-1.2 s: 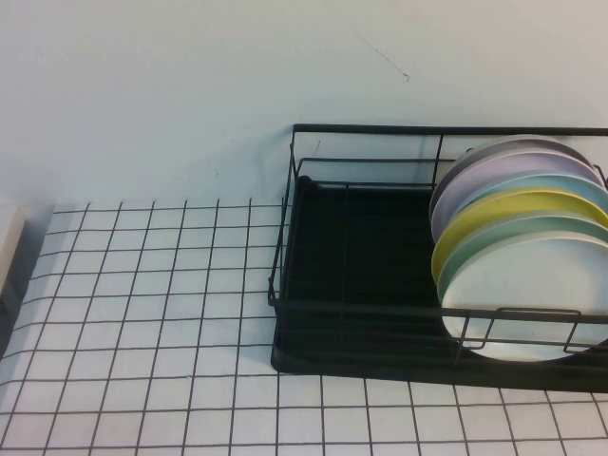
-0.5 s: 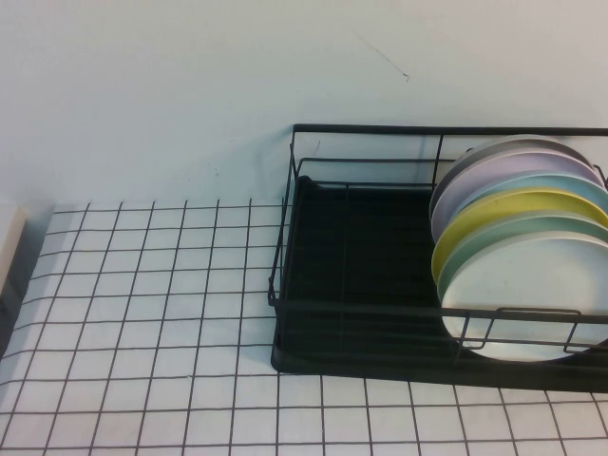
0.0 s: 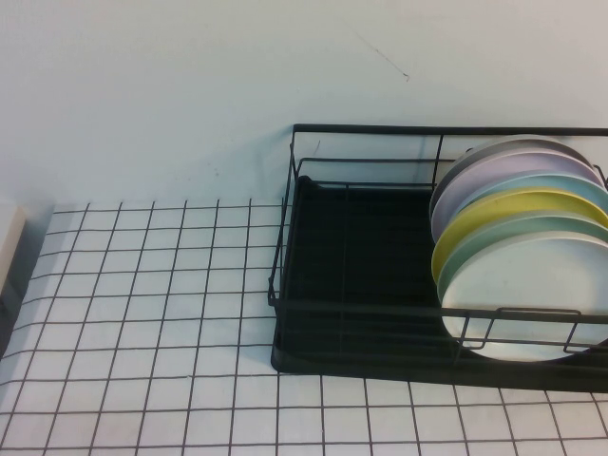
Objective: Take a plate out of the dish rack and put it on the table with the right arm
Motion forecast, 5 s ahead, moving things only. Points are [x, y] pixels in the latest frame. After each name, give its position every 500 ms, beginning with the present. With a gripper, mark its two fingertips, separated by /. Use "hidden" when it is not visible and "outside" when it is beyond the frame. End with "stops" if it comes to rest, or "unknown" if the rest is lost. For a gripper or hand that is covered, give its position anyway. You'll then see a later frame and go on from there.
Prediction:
white plate: [535, 296] [535, 296] [535, 296] [535, 296] [535, 296] [535, 296] [535, 296] [535, 293] [535, 277] [562, 242] [577, 269]
black robot gripper: outside outside outside outside outside outside [591, 281]/[600, 223] [577, 277]/[587, 224] [570, 249]/[584, 214] [565, 233]/[582, 208] outside

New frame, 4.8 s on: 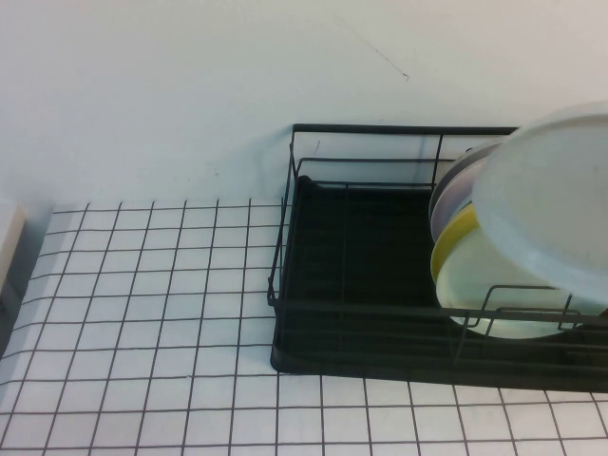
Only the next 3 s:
white plate: [602, 203] [539, 368] [501, 442] [480, 454] stops
black robot gripper: outside [573, 439]/[581, 448] [570, 443]/[577, 451] [564, 450]/[570, 454] outside outside outside

